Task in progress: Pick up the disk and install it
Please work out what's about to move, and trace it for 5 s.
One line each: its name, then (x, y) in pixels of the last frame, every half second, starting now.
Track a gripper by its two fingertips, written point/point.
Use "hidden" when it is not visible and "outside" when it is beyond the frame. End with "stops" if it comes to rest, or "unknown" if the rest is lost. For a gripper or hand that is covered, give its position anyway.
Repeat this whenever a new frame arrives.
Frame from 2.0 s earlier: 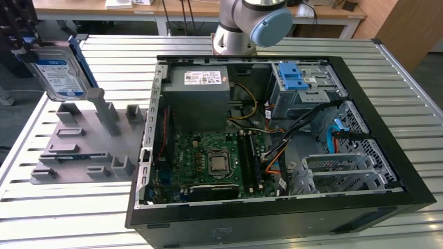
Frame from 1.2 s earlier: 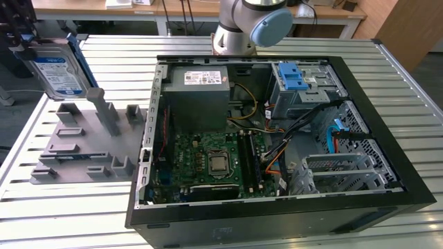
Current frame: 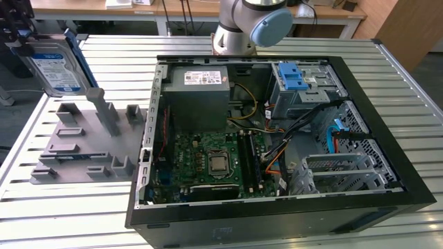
hard disk in blue caddy: (57, 64) (56, 63) (55, 61) (54, 60) (53, 59) (52, 58) (52, 57) (51, 56) (51, 55) (50, 53) (49, 51)
gripper: (35, 50)/(29, 58) (34, 48)/(28, 56) (33, 47)/(27, 55) (32, 45)/(26, 54) (31, 44)/(24, 52) (30, 42)/(23, 51) (29, 41)/(22, 49) (28, 39)/(21, 47) (27, 38)/(20, 46) (26, 36)/(19, 45) (25, 35)/(18, 43)

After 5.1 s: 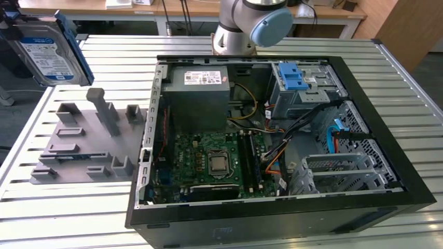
hard disk in blue caddy: (48, 50) (48, 49) (47, 47) (46, 46) (44, 44) (43, 42) (42, 40) (41, 38) (40, 37) (39, 35) (38, 34)
gripper: (25, 34)/(18, 42) (23, 32)/(16, 41) (22, 30)/(15, 39) (21, 29)/(14, 37) (20, 27)/(12, 35) (18, 25)/(11, 33) (17, 22)/(9, 31) (15, 20)/(8, 28) (14, 18)/(6, 26) (13, 16)/(5, 24) (11, 14)/(3, 22)

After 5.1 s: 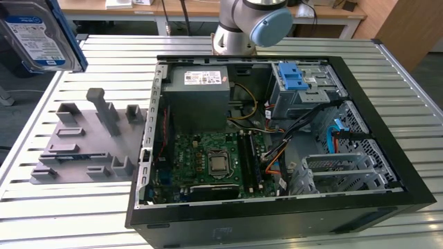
hard disk in blue caddy: (38, 33) (37, 31) (36, 29) (35, 27) (34, 25) (33, 23) (32, 21) stops
gripper: (11, 13)/(3, 21) (10, 11)/(1, 19) (8, 9)/outside (7, 7)/outside (5, 4)/outside (4, 2)/outside outside stops

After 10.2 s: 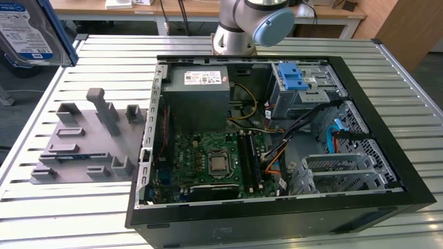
hard disk in blue caddy: (24, 23) (26, 23) (28, 23) (30, 23) (32, 23) (33, 23) (33, 22) (34, 22) (34, 22) (33, 23) (31, 26)
gripper: outside outside outside outside (0, 1)/outside (2, 1)/outside (2, 1)/outside outside outside outside outside

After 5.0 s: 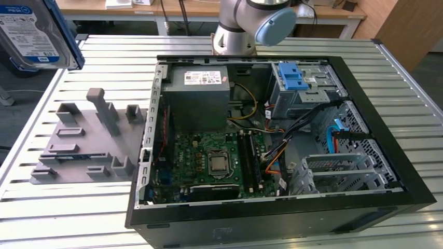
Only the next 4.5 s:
hard disk in blue caddy: (31, 26) (34, 26) (36, 27) (38, 27) (39, 27) (40, 27) (42, 28) stops
gripper: outside outside (5, 4)/outside (5, 4)/outside (7, 4)/outside (9, 5)/outside stops

